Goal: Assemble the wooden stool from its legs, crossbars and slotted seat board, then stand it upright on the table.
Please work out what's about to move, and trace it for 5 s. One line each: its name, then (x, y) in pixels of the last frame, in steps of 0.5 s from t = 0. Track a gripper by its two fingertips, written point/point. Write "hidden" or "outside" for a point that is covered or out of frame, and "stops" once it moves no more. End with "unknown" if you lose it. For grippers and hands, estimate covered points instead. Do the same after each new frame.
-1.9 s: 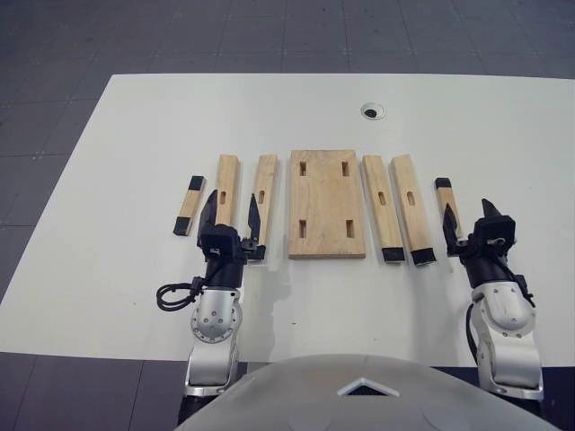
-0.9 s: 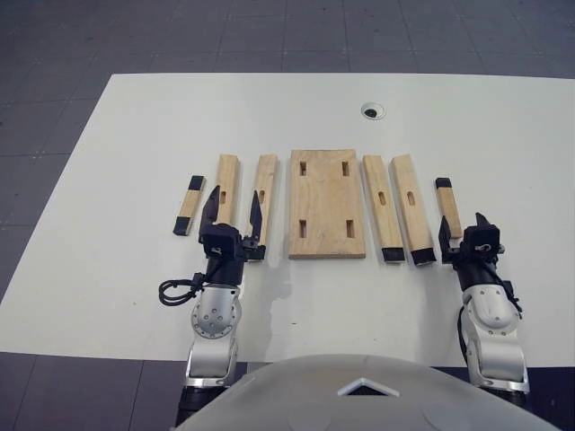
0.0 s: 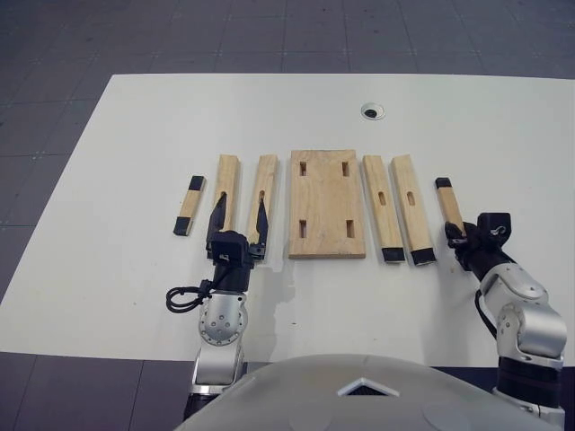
short wooden crossbar with black tape: (450, 208) (430, 190) (380, 158) (327, 184) (315, 204) (315, 203) (312, 197) (272, 172) (223, 163) (202, 161) (205, 165)
left gripper: (225, 192)/(261, 198) (253, 184)/(285, 192) (306, 168)/(330, 179) (321, 188)/(341, 195) (330, 183)/(343, 191) (333, 182)/(339, 186) (329, 178)/(334, 180) (284, 153)/(291, 154) (226, 147)/(236, 146) (203, 149)/(214, 147) (205, 155)/(216, 154)
right gripper: (447, 224)/(464, 222) (427, 209)/(445, 206) (381, 186)/(399, 175) (338, 212)/(354, 199) (328, 233)/(342, 217) (328, 229)/(342, 213) (334, 228)/(352, 211) (344, 225)/(371, 202) (351, 219)/(383, 195) (367, 213)/(399, 192) (376, 211)/(409, 192)

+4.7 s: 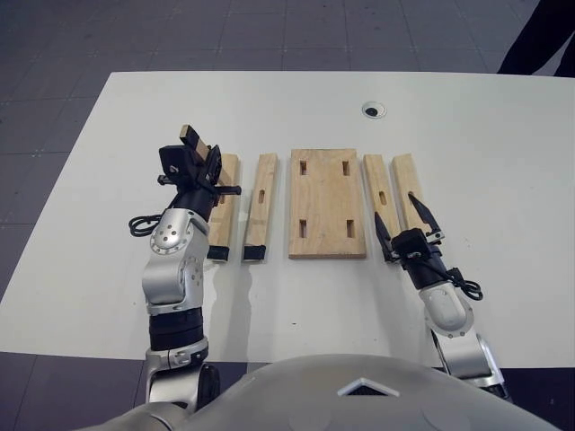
short wooden crossbar with black tape: (204, 157) (206, 169) (208, 170) (211, 175) (214, 179) (211, 180) (199, 171) (206, 182) (212, 189) stops
long slotted wooden leg: (224, 207) (224, 207) (224, 207) (223, 210) (222, 213) (221, 213) (215, 204) (218, 215) (221, 218) stops
left gripper: (207, 146)/(217, 145) (205, 160)/(216, 158) (206, 159)/(217, 157) (209, 164)/(220, 163) (213, 169)/(224, 169) (209, 169)/(220, 169) (197, 161)/(209, 159) (202, 171)/(214, 171) (205, 181)/(221, 179) (202, 199)/(234, 198) (204, 213)/(236, 215)
right gripper: (376, 212)/(409, 192) (376, 211)/(409, 192) (378, 212)/(411, 192) (381, 212)/(414, 194) (384, 213)/(418, 195) stops

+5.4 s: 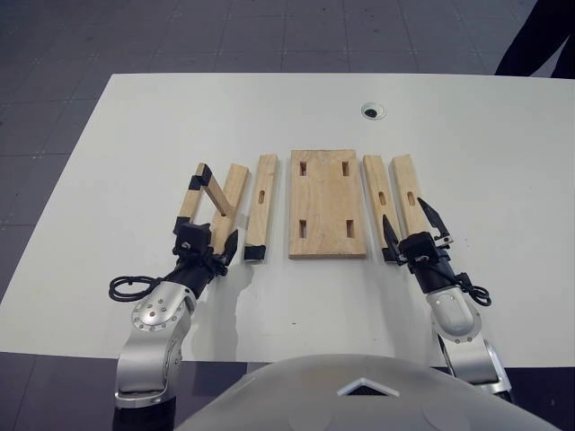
left gripper: (205, 224)/(237, 229) (184, 215)/(217, 220) (149, 158)/(163, 160) (180, 123)/(190, 123) (202, 91)/(209, 90) (191, 73)/(199, 73) (181, 56)/(188, 56) (151, 35)/(160, 35) (115, 13)/(129, 13) (137, 73)/(154, 78) (221, 227)/(244, 243)

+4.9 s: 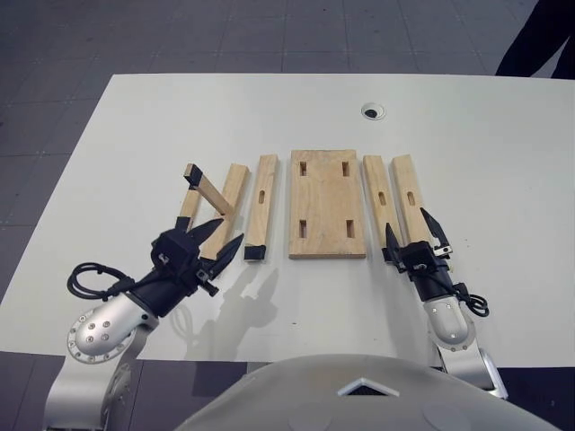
short wooden crossbar with black tape: (208, 190) (208, 190) (208, 190) (206, 189) (203, 187) (175, 101) (291, 120) (361, 158) (360, 158) (361, 156) (357, 149)
long slotted wooden leg: (224, 219) (224, 219) (224, 219) (221, 218) (217, 216) (208, 130) (338, 150) (420, 191) (420, 191) (424, 188) (423, 179)
left gripper: (224, 218)/(243, 233) (212, 239)/(243, 251) (199, 242)/(232, 249) (194, 244)/(225, 248) (196, 246)/(222, 247) (190, 181)/(219, 181) (289, 201)/(314, 213) (341, 243)/(362, 267) (342, 244)/(363, 267) (344, 242)/(365, 266) (345, 236)/(366, 259)
right gripper: (387, 223)/(420, 207) (388, 223)/(421, 207) (389, 223)/(422, 207) (390, 223)/(423, 208) (391, 224)/(424, 209) (416, 201)/(453, 191) (382, 222)/(390, 206) (377, 251)/(381, 230) (397, 271)/(382, 239) (382, 248)/(373, 218) (368, 218)/(360, 196)

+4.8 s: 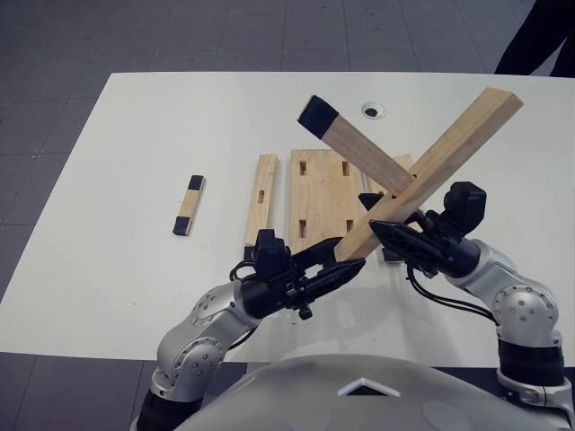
short wooden crossbar with black tape: (358, 149) (356, 148) (356, 156) (356, 163) (359, 167) (375, 159) (405, 145) (417, 138) (410, 138) (404, 139) (398, 140)
long slotted wooden leg: (424, 180) (420, 177) (419, 183) (419, 189) (420, 192) (433, 185) (459, 174) (470, 169) (464, 168) (458, 168) (452, 167)
slotted wooden seat board: (325, 203) (325, 203) (325, 203) (325, 203) (325, 203) (325, 203) (325, 203) (326, 203) (322, 213) (313, 228) (304, 244)
left gripper: (345, 237)/(366, 260) (345, 235)/(366, 257) (345, 231)/(365, 255) (344, 228)/(364, 254) (336, 216)/(358, 245) (294, 177)/(327, 209) (277, 160)/(309, 196) (296, 172)/(310, 208) (299, 187)/(304, 221) (288, 203)/(293, 238) (276, 220)/(281, 255)
right gripper: (369, 222)/(359, 196) (367, 212)/(360, 197) (364, 218)/(359, 202) (361, 223)/(358, 208) (362, 226)/(360, 210) (374, 213)/(376, 199) (398, 197)/(404, 185) (407, 190)/(414, 180) (401, 191)/(408, 180) (396, 191)/(403, 180) (390, 192)/(398, 180)

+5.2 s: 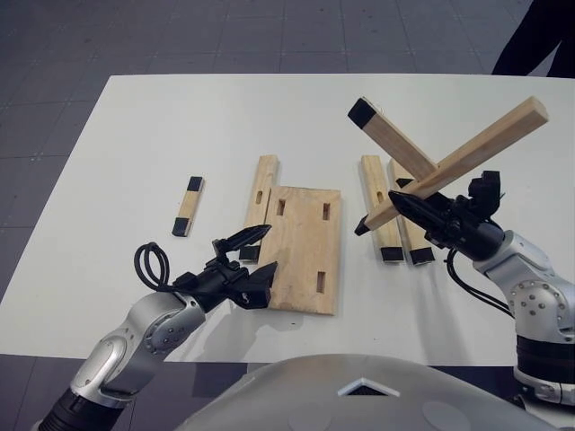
short wooden crossbar with black tape: (395, 141) (392, 145) (358, 149) (331, 147) (325, 143) (321, 149) (317, 153) (314, 160) (312, 161) (317, 162) (321, 167)
long slotted wooden leg: (450, 167) (447, 168) (419, 154) (396, 138) (390, 131) (381, 136) (374, 141) (369, 146) (365, 147) (371, 150) (376, 155)
slotted wooden seat board: (300, 250) (310, 254) (310, 254) (312, 252) (314, 248) (314, 248) (314, 248) (314, 248) (315, 247) (316, 251) (317, 256)
left gripper: (271, 226)/(277, 262) (269, 185)/(292, 228) (267, 183)/(286, 223) (276, 186)/(287, 223) (290, 182)/(299, 219) (301, 187)/(308, 224) (305, 191)/(311, 227) (313, 201)/(318, 238) (322, 211)/(326, 248) (325, 229)/(328, 268) (323, 242)/(325, 282)
right gripper: (388, 192)/(396, 181) (387, 194)/(394, 182) (367, 190)/(373, 173) (350, 184)/(355, 163) (346, 179)/(349, 159) (342, 182)/(344, 163) (338, 185)/(340, 166) (336, 189)/(337, 170) (335, 190)/(335, 172) (339, 194)/(338, 177) (342, 201)/(341, 184)

